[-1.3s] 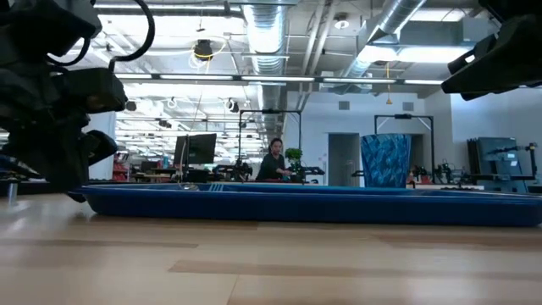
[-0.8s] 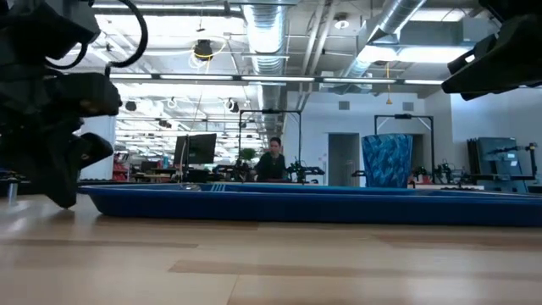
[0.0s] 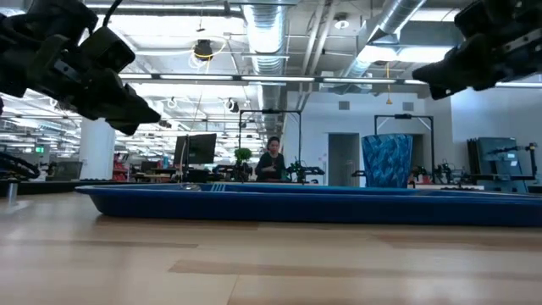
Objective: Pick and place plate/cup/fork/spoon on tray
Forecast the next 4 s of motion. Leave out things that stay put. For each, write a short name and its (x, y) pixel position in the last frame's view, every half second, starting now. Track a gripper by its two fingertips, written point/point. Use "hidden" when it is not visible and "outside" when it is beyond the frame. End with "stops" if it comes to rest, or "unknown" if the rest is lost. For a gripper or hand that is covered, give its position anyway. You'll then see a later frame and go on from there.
robot's left gripper: (158, 118)/(158, 118) (156, 92)/(156, 92) (143, 73)/(143, 73) stops
robot's right gripper: (415, 70)/(415, 70) (421, 79)/(421, 79) (426, 77)/(426, 77) (421, 86)/(420, 88) (420, 90)/(419, 92) stops

